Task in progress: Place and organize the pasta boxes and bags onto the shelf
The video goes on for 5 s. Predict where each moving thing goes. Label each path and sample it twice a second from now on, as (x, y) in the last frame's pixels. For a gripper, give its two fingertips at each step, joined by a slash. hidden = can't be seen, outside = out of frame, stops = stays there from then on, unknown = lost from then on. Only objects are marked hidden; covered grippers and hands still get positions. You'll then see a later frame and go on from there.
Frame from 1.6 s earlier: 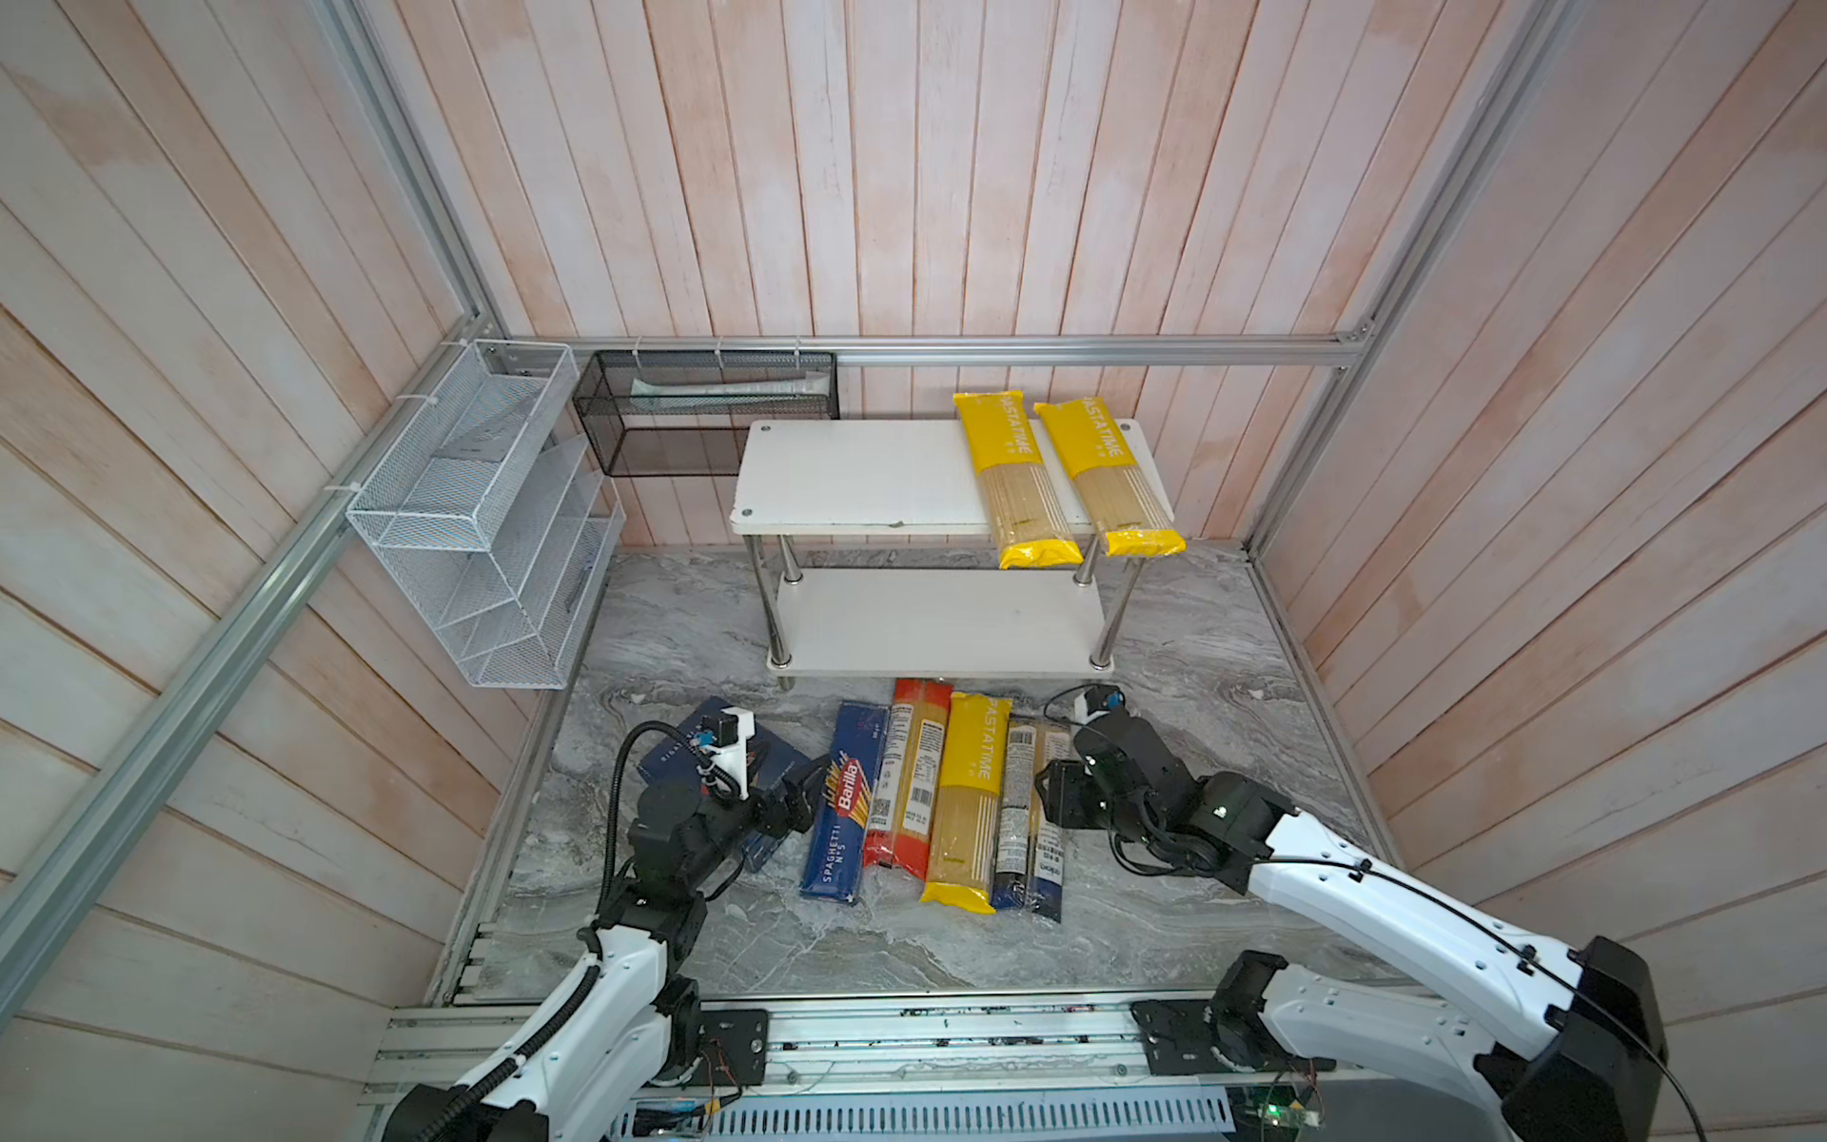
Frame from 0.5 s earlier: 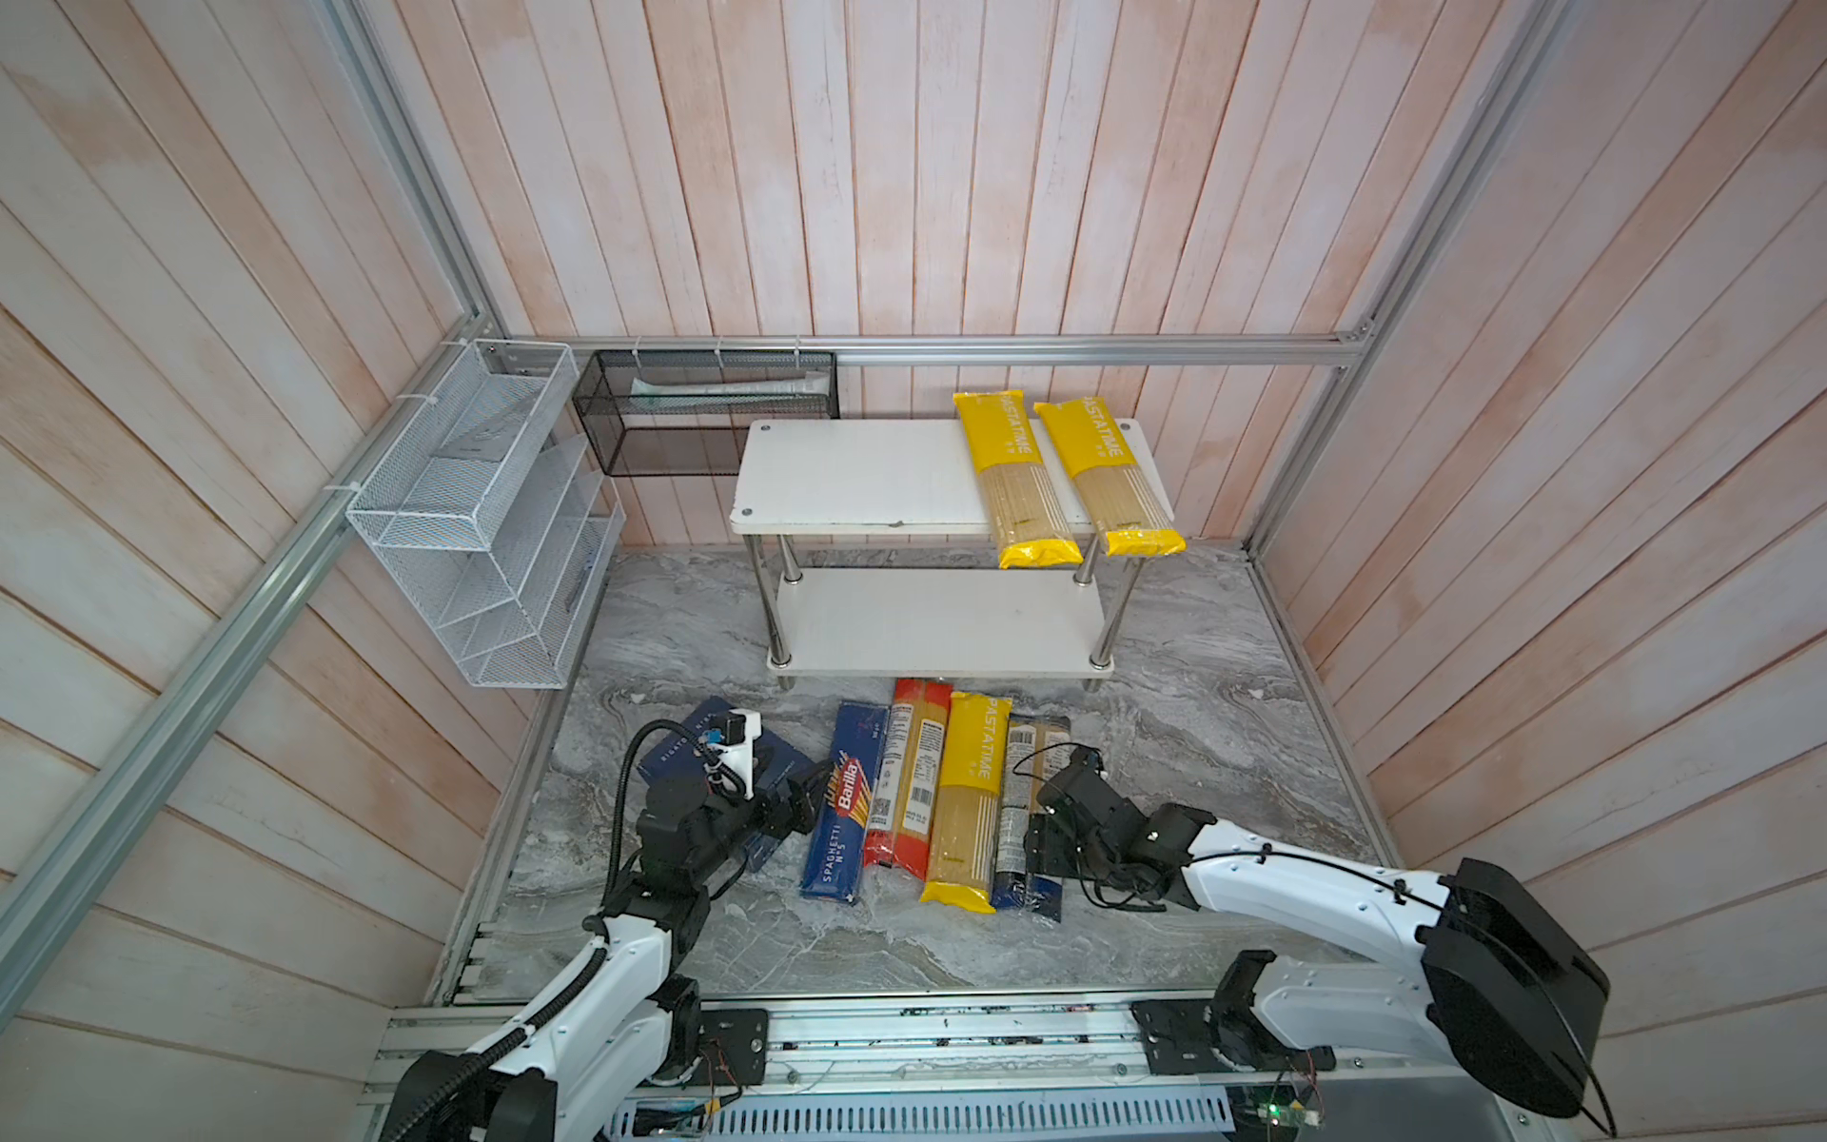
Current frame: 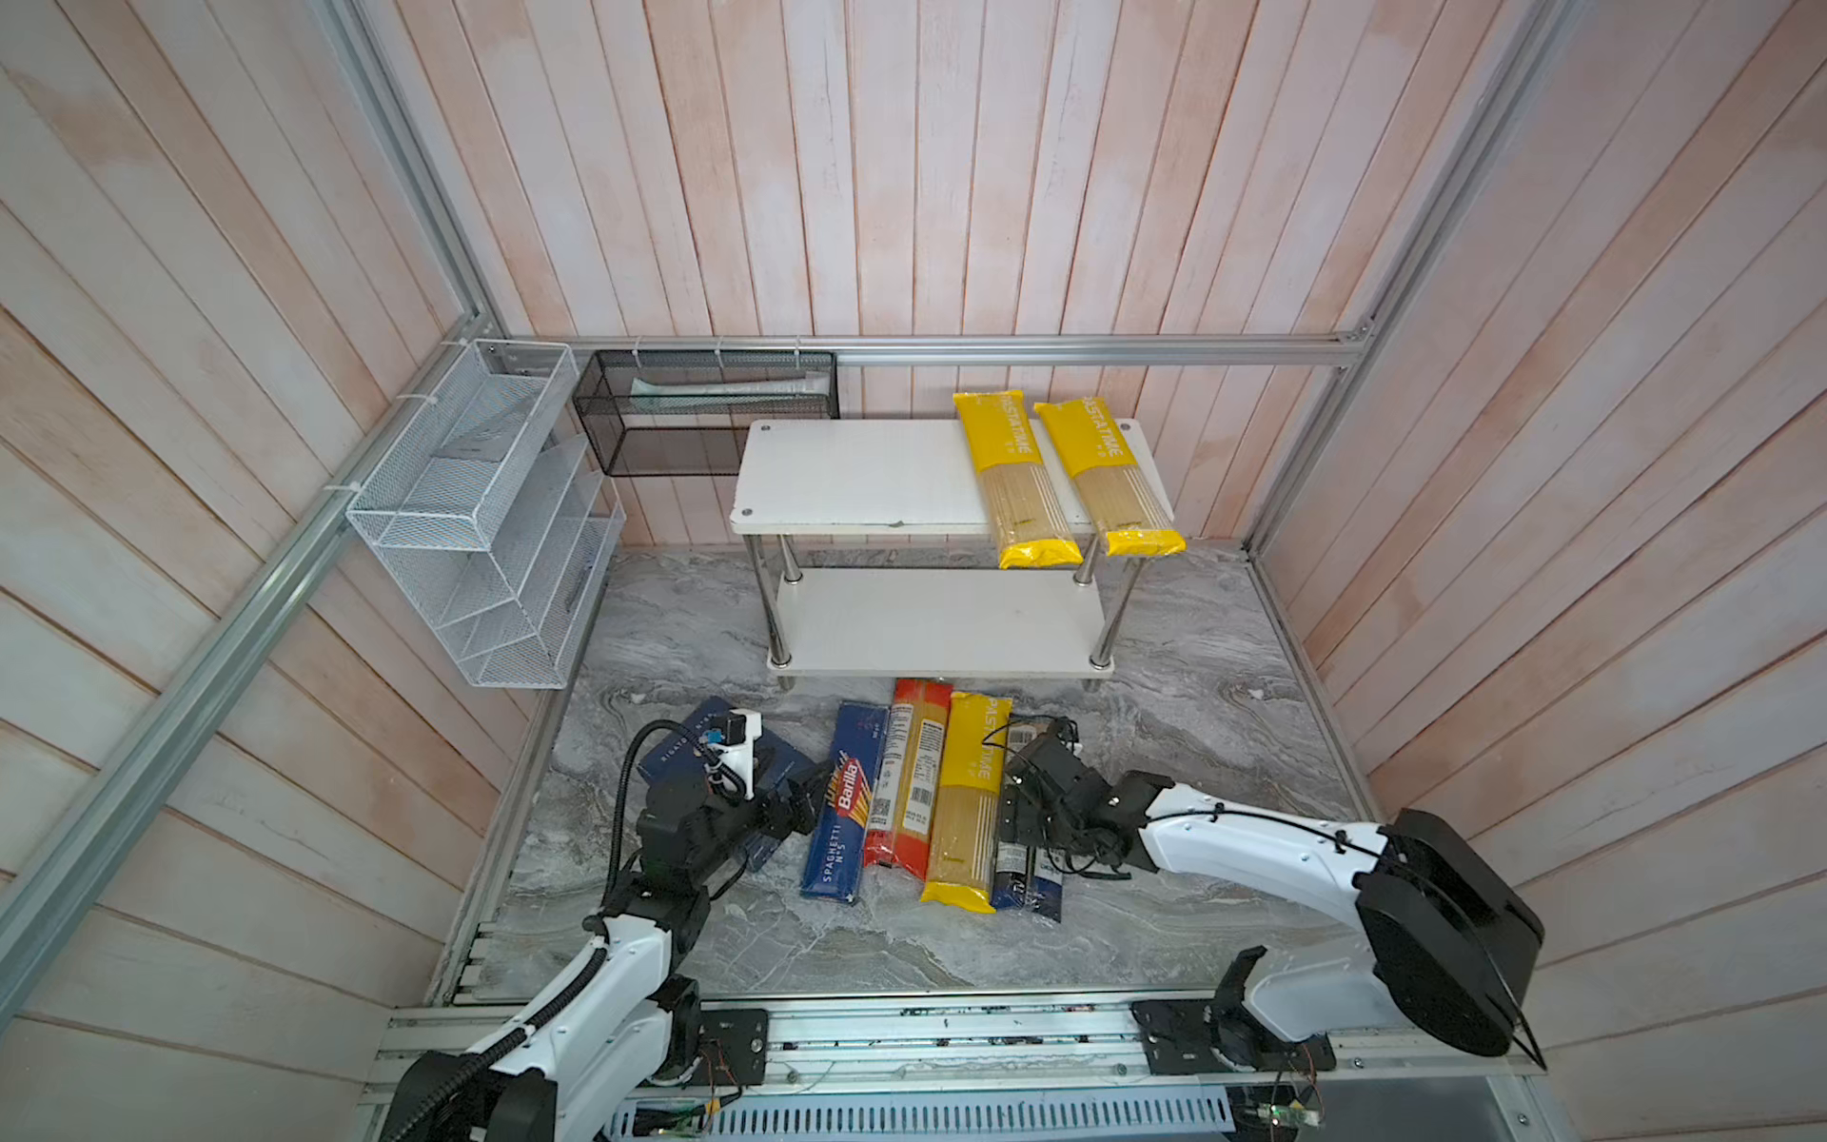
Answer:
blue and clear spaghetti bag: (1033, 817) (1042, 819) (1051, 822) (1051, 822) (1051, 822) (1056, 822) (1061, 825) (1070, 829) (1083, 829) (1076, 813) (1042, 787)
robot's right gripper: (1005, 812)/(1066, 819) (1011, 814)/(1072, 820) (1022, 819)/(1085, 824) (1017, 822)/(1086, 820) (1015, 811)/(1080, 810) (1029, 809)/(1082, 811) (1037, 810)/(1081, 813) (1056, 816)/(1084, 818) (1068, 813)/(1090, 817) (1061, 803)/(1079, 804) (1034, 764)/(1050, 765)

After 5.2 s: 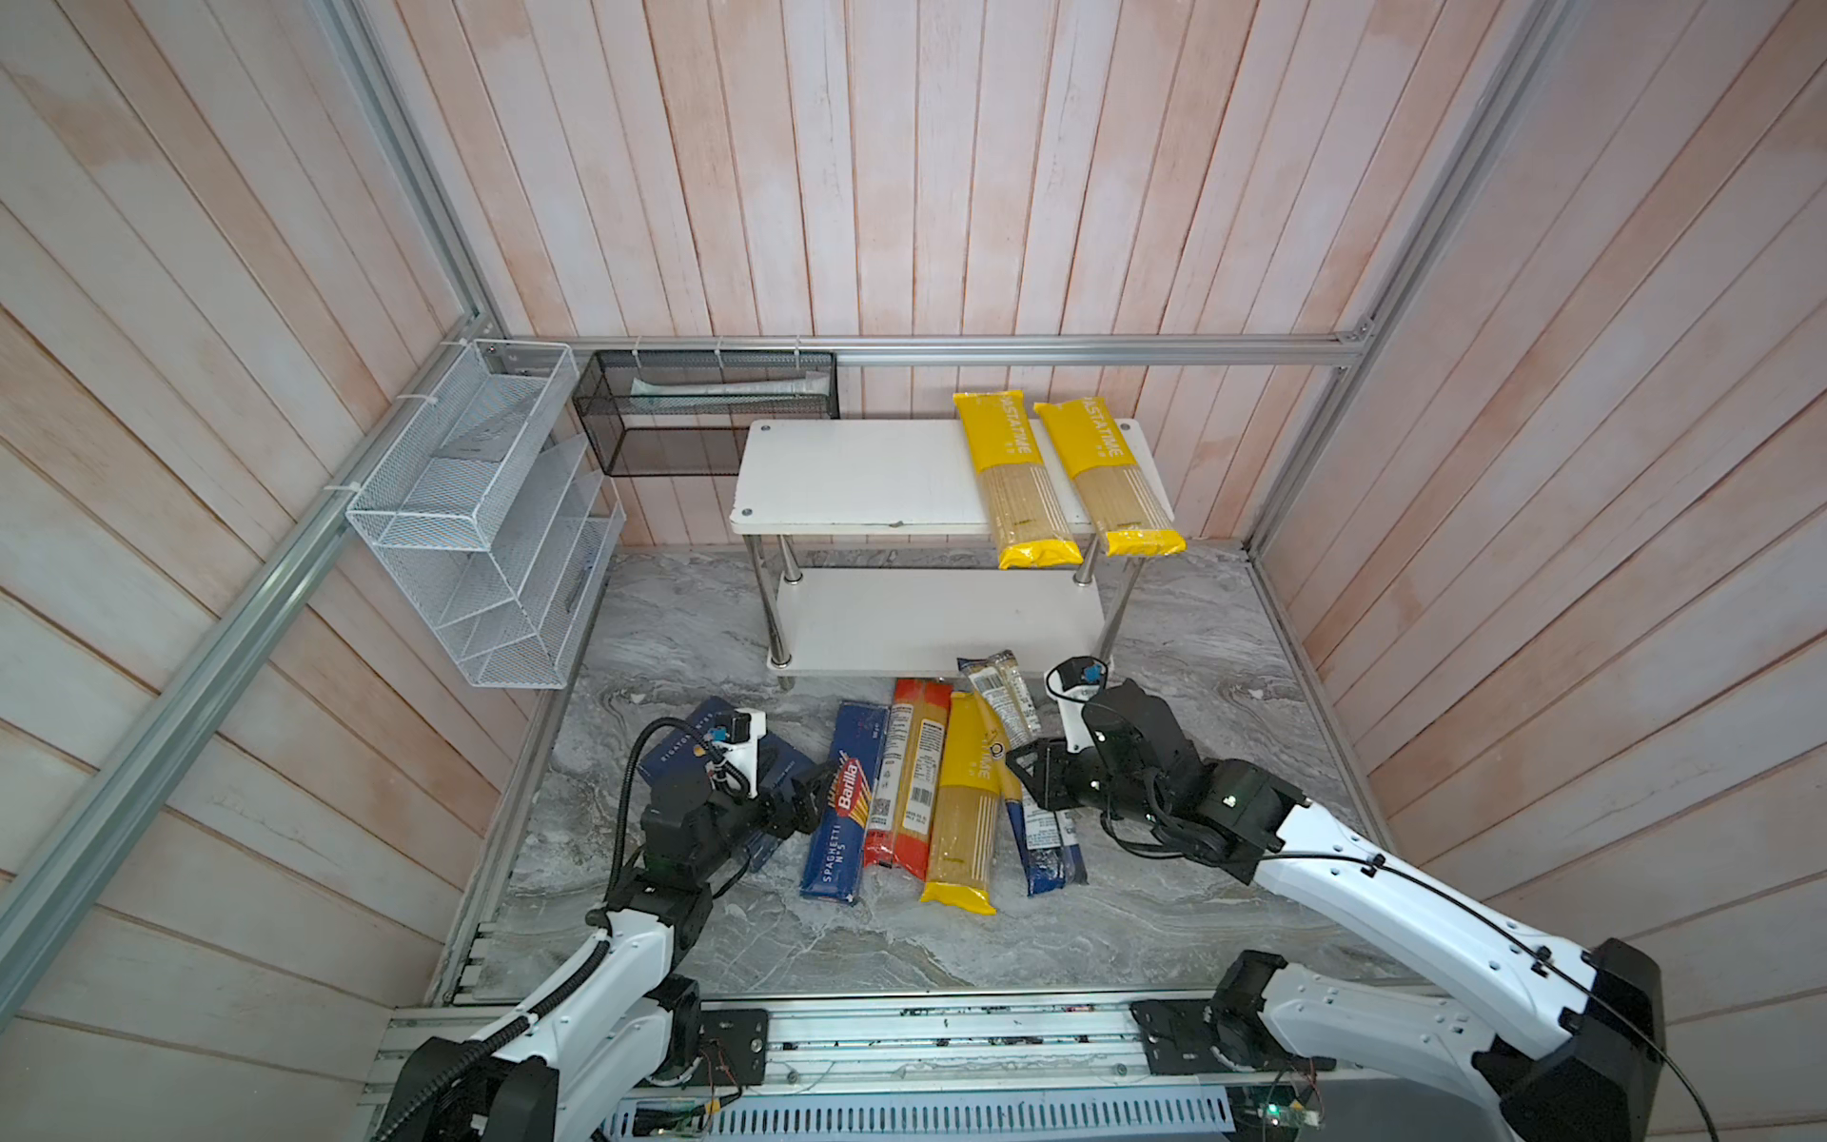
blue and clear spaghetti bag: (1022, 774) (1002, 737) (980, 689) (952, 604) (929, 537) (931, 506) (942, 485) (935, 494) stops
robot's right gripper: (1009, 756)/(1025, 755) (986, 736)/(1002, 733) (969, 678)/(986, 674) (937, 599)/(955, 595) (913, 527)/(930, 524) (912, 490)/(929, 489) (927, 479)/(943, 479) (927, 462)/(951, 466) (933, 450)/(966, 455) (962, 597)/(995, 587) (1030, 747)/(1068, 742)

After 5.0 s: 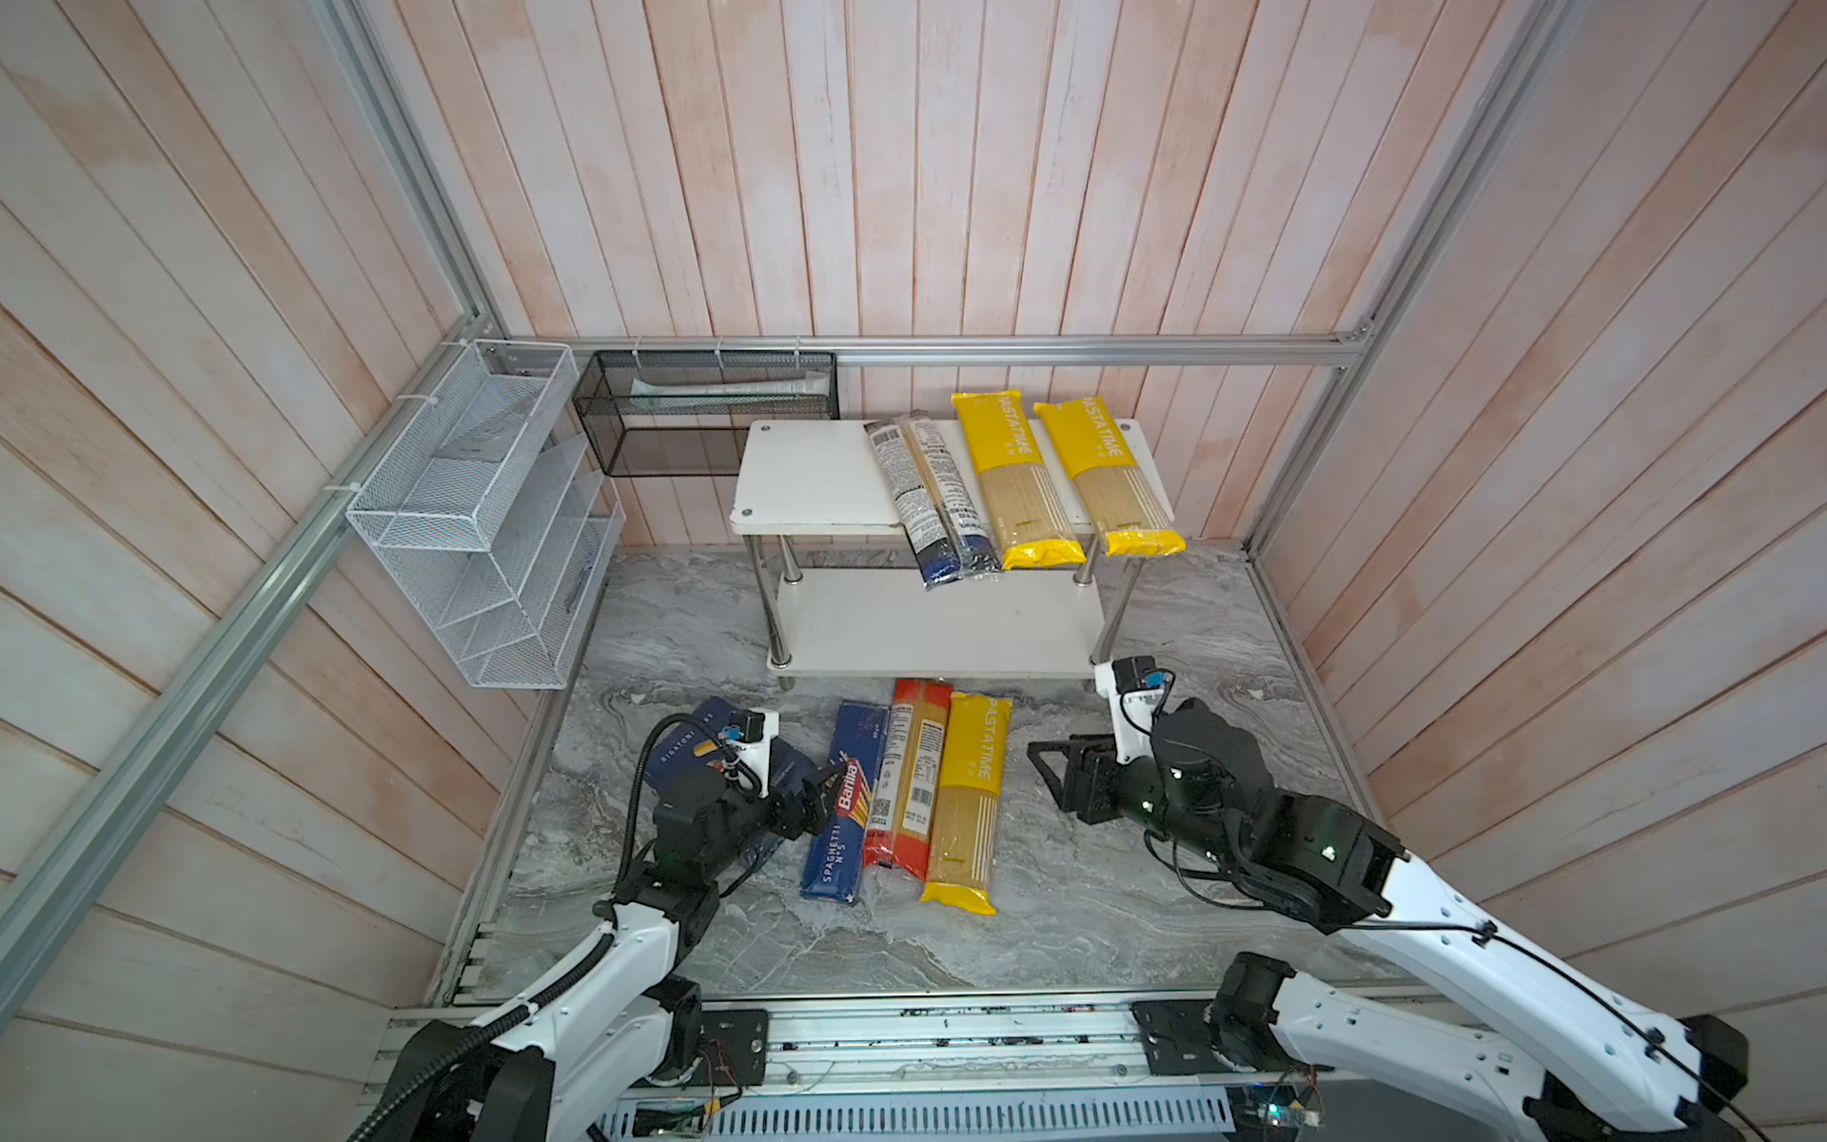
yellow spaghetti bag: (968, 802) (968, 802) (968, 802) (968, 802) (968, 802) (968, 802) (968, 802) (997, 805) stops
robot's right gripper: (1030, 747)/(1068, 742) (1051, 821)/(1100, 826) (1008, 838)/(1066, 841) (972, 825)/(1037, 827) (945, 815)/(1014, 812) (942, 820)/(1010, 815) (936, 822)/(1003, 816) (989, 834)/(1058, 829) (977, 814)/(1043, 801) stops

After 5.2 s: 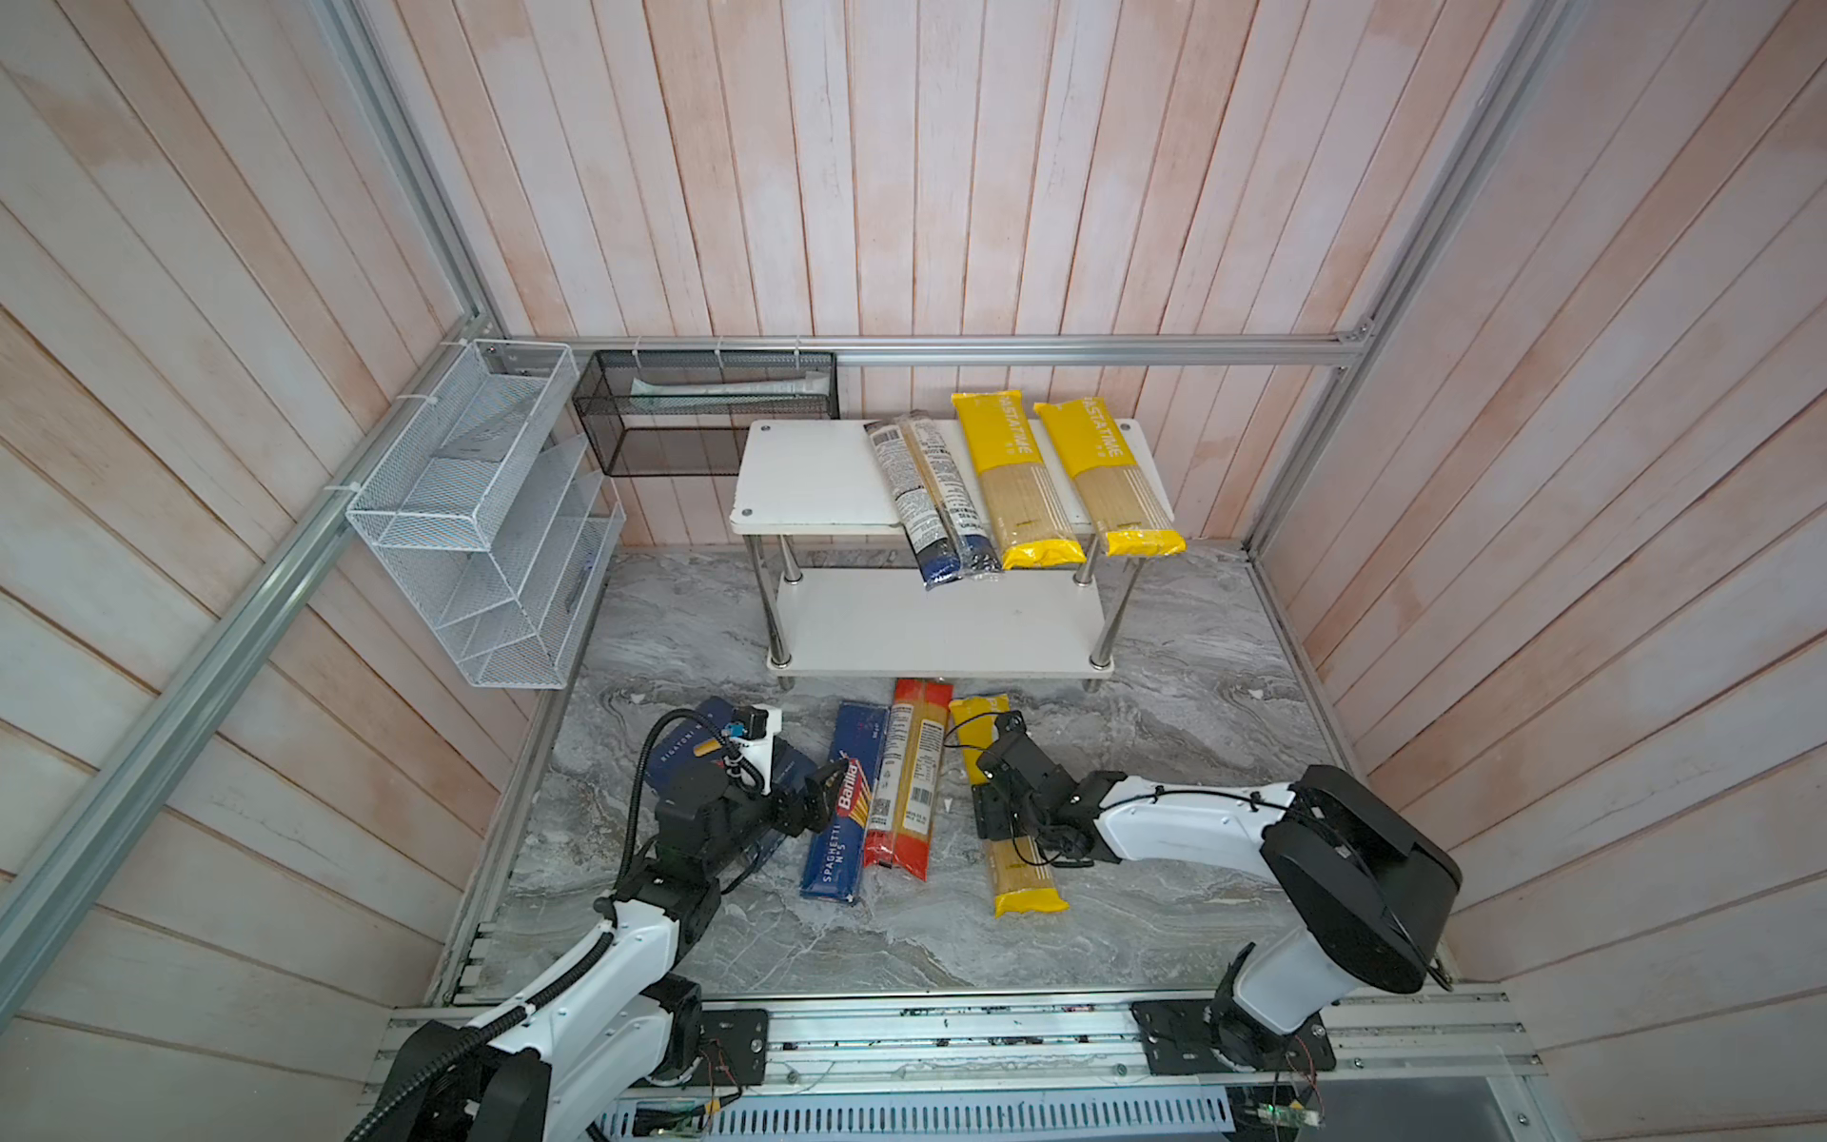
yellow spaghetti bag: (1005, 805) (1013, 811) (1016, 817) (1011, 817) (958, 794) (914, 757) (868, 679) (849, 596) (848, 539) (848, 489) (842, 472)
robot's left gripper: (788, 744)/(846, 763) (785, 738)/(843, 758) (772, 729)/(833, 751) (746, 725)/(813, 743) stops
robot's right gripper: (977, 804)/(1024, 795) (996, 808)/(1022, 804) (1008, 814)/(1023, 812) (996, 810)/(1010, 808) (945, 788)/(958, 784) (900, 752)/(913, 746) (857, 680)/(872, 673) (837, 595)/(852, 590) (818, 538)/(833, 534) (833, 489)/(847, 487) (829, 471)/(843, 471)

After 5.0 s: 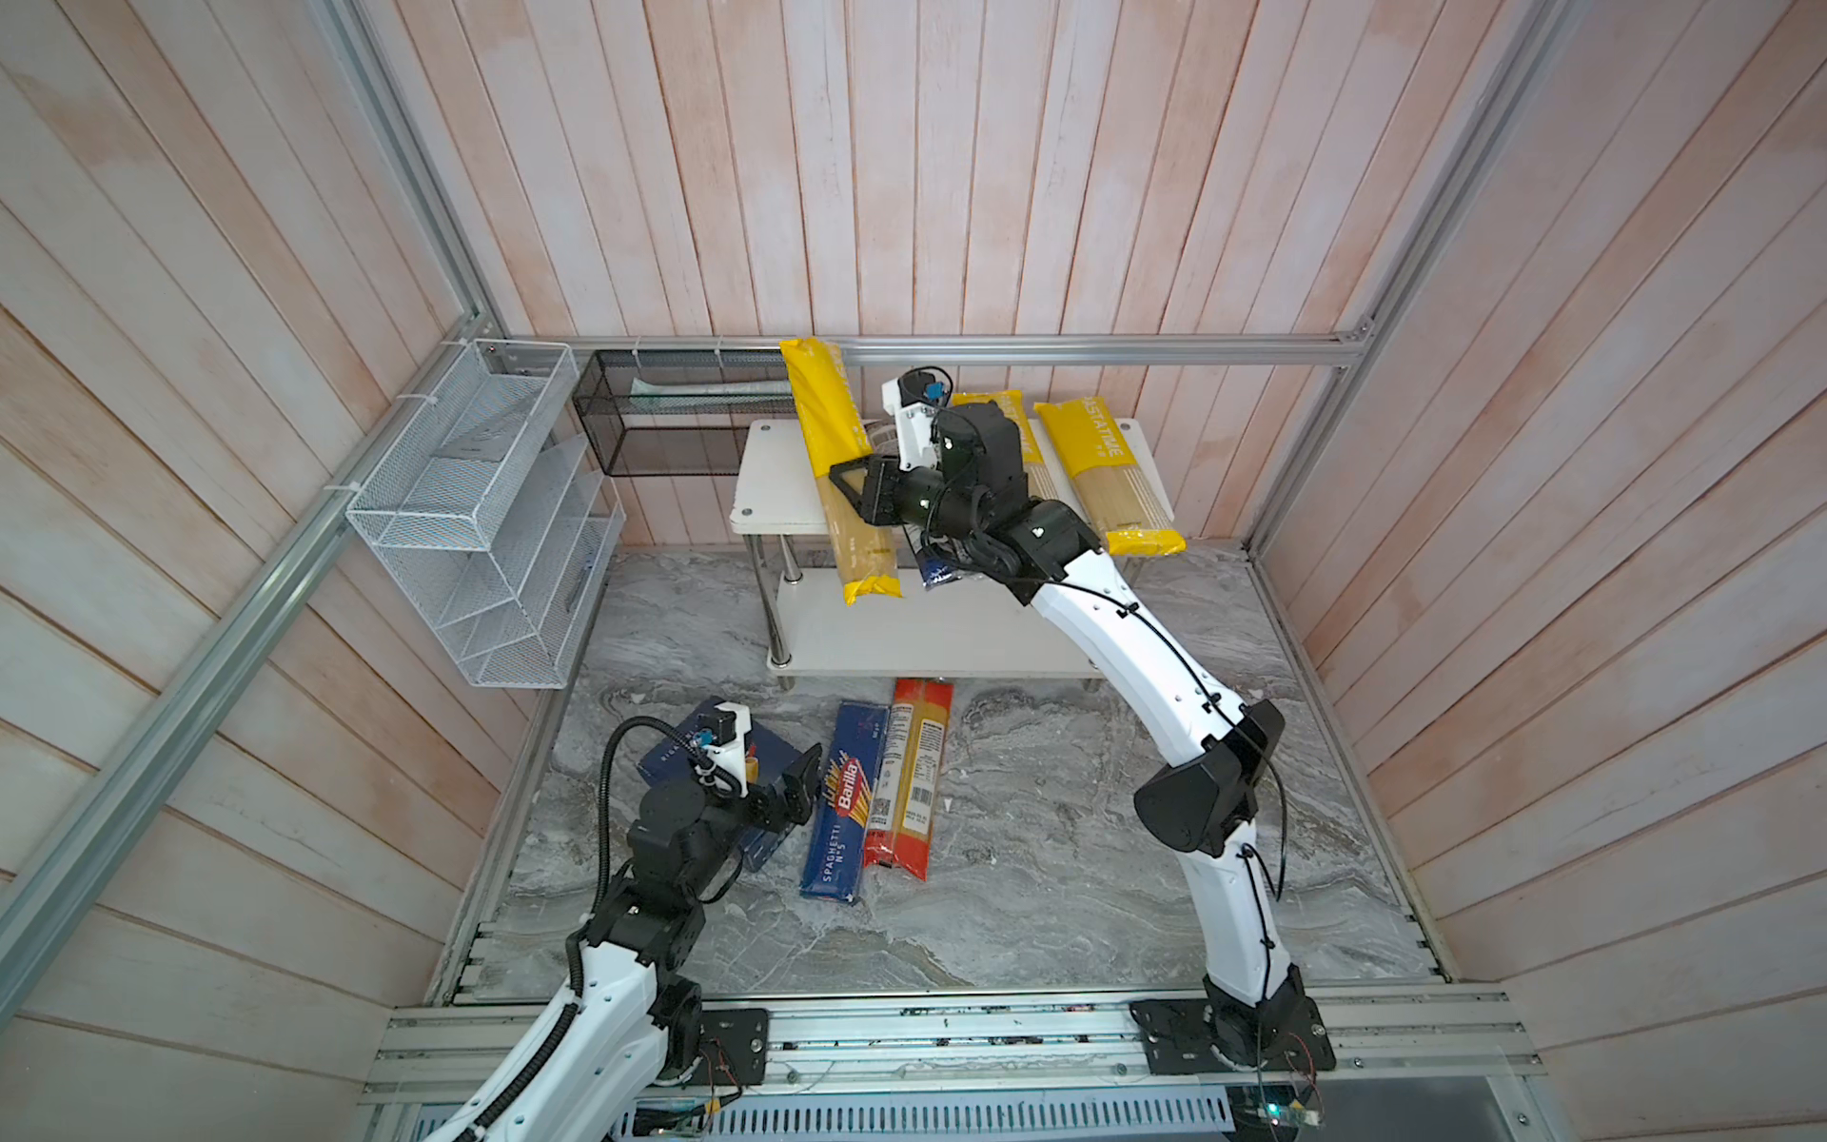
yellow spaghetti bag: (842, 471) (836, 514) (836, 514) (836, 514) (836, 514) (828, 511) (823, 505) stops
robot's right gripper: (828, 471)/(843, 471) (828, 435)/(852, 437) (832, 458)/(864, 453) (893, 611)/(926, 592) (861, 634)/(893, 613) (834, 613)/(865, 590) (803, 595)/(835, 572) (776, 563)/(808, 540) (824, 654)/(859, 625) (949, 734)/(991, 718) (947, 783)/(1003, 774)

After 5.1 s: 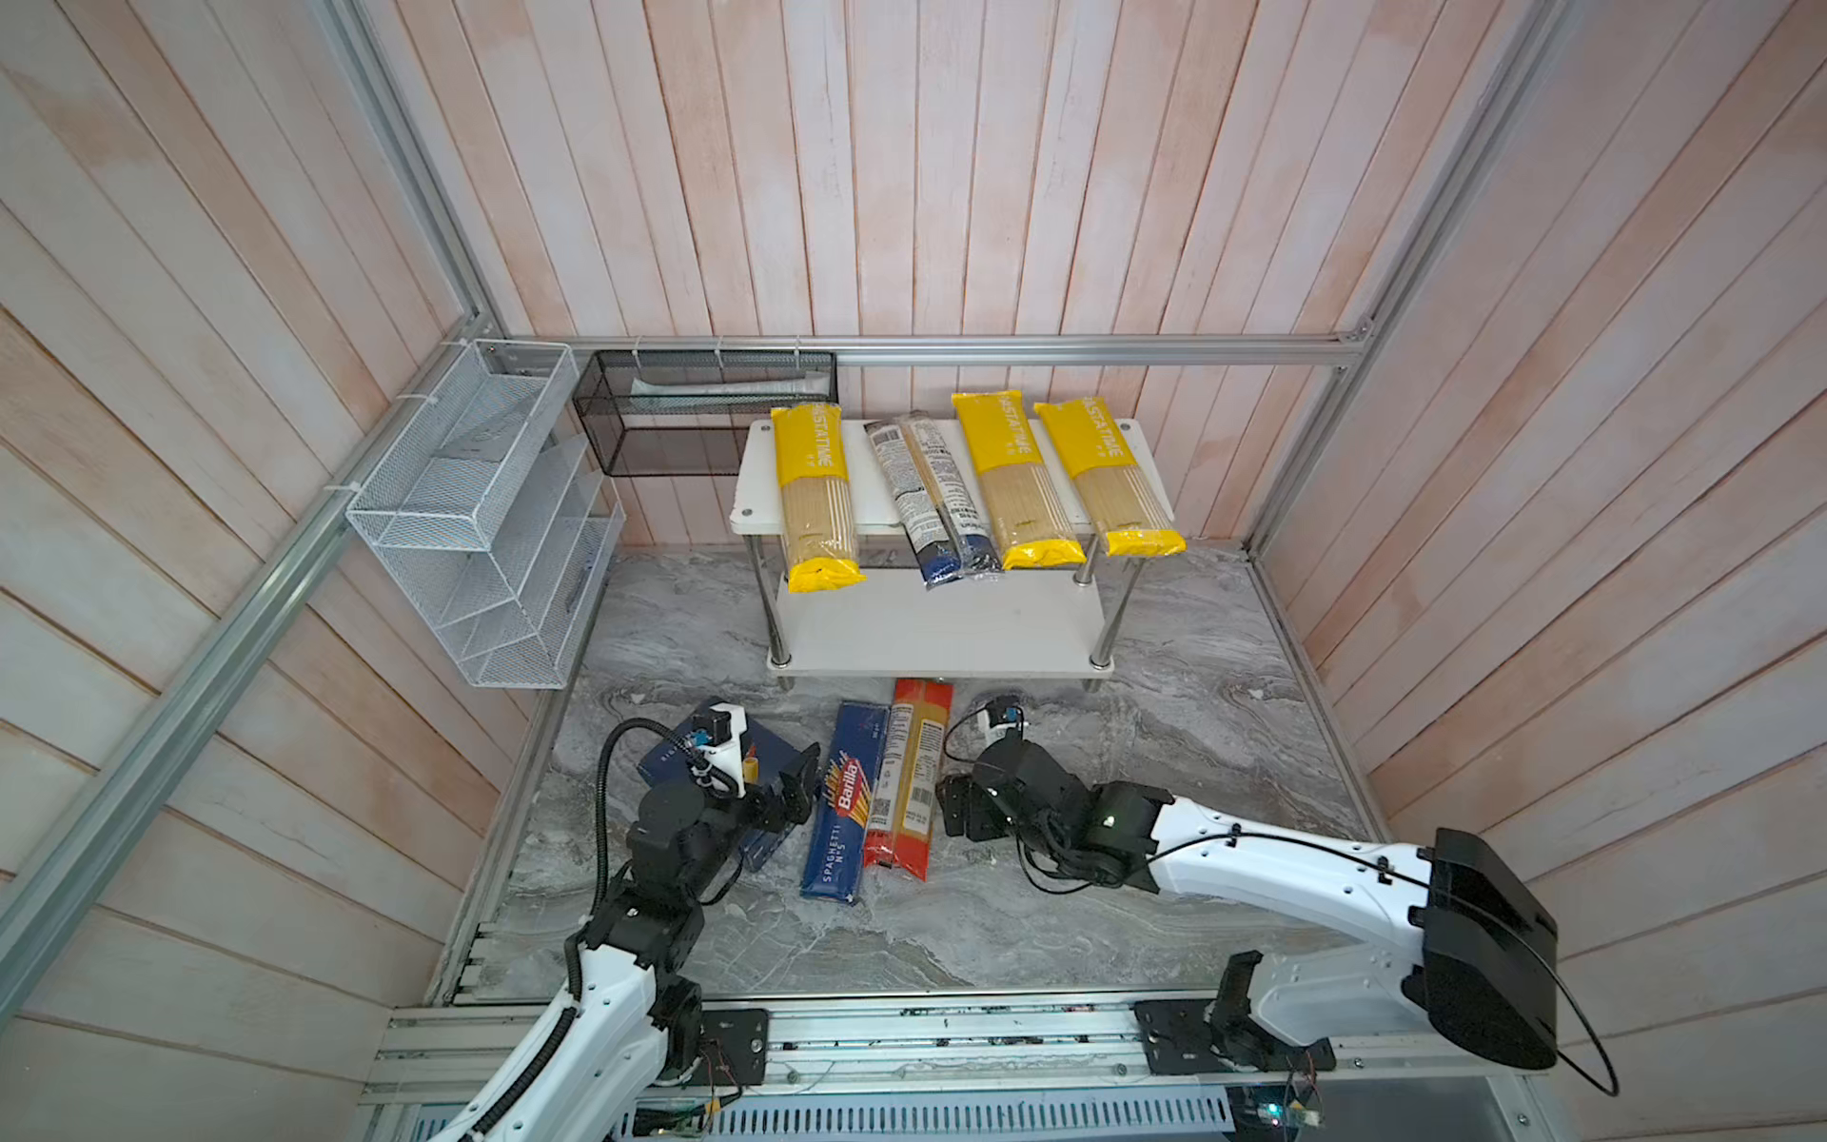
robot's right gripper: (938, 787)/(998, 779) (894, 791)/(954, 782) (885, 803)/(944, 794) (879, 801)/(939, 792) (886, 808)/(946, 797) (934, 834)/(994, 825) (930, 827)/(991, 811) (911, 825)/(973, 807) (903, 810)/(964, 794) (911, 801)/(959, 790) (923, 802)/(953, 797)

